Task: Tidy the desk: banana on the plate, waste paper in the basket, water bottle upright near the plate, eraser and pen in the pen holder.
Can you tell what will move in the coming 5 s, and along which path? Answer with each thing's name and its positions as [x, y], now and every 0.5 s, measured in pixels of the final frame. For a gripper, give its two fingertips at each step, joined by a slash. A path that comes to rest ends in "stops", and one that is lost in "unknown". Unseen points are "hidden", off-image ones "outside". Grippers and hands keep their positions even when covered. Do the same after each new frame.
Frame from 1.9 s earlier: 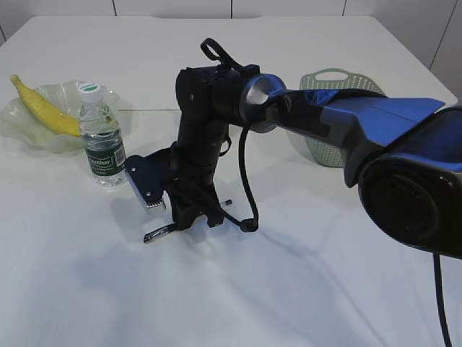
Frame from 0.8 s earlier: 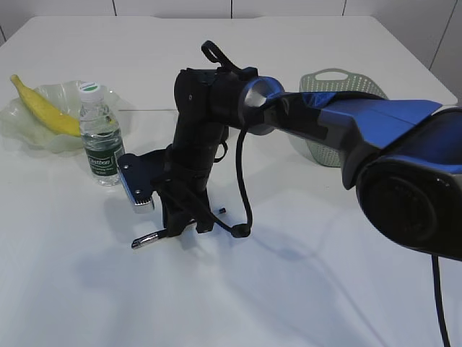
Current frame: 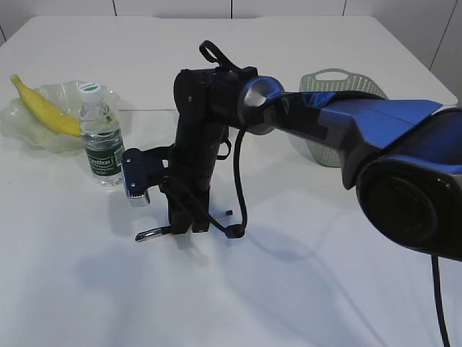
black and clear pen: [184, 225] [185, 224] [185, 224] [184, 225] [180, 217] [191, 179] [225, 128] [237, 106] [222, 67] [213, 54] [216, 43]
robot's right gripper: [179, 232]/[178, 226] [181, 231]/[180, 225] [181, 230]/[180, 227] [180, 229]/[180, 227] [173, 223]/[173, 220] [182, 180]/[182, 178] [221, 128]/[221, 126] [233, 106]/[233, 105] [219, 64]/[219, 62] [208, 52]/[209, 51] [215, 34]/[217, 33]

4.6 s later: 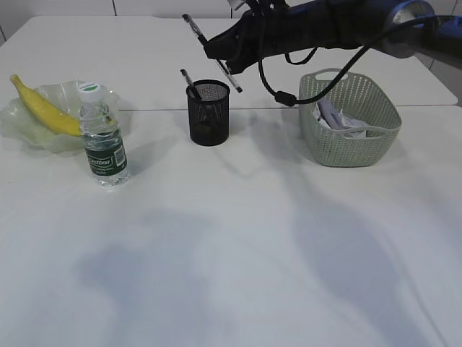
black and clear pen: [212, 53] [216, 42] [216, 46] [215, 44] [207, 46] [204, 52] [205, 64] [205, 81] [203, 96] [201, 106] [201, 106]
robot's right gripper: [209, 49]/[211, 48] [215, 37]/[216, 36] [214, 46]/[215, 45] [211, 34]/[213, 33] [203, 51]/[204, 50] [201, 44]/[202, 43] [201, 62]/[202, 61] [203, 68]/[205, 67] [202, 70]/[207, 66] [201, 70]/[207, 66] [206, 82]/[211, 78]

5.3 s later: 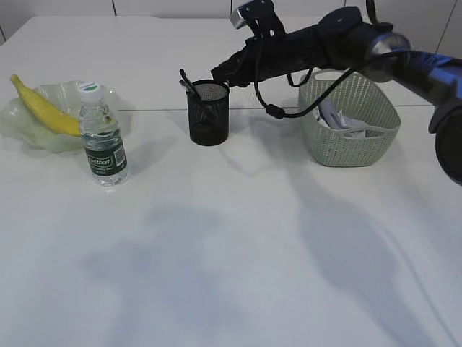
robot's right gripper: [215, 76]/[220, 72] [247, 79]/[254, 76] [271, 76]/[279, 73] [277, 55]/[286, 52] [271, 44]/[282, 45] [301, 53]/[313, 52] [336, 108]/[349, 106] [393, 70]/[409, 67] outside outside outside

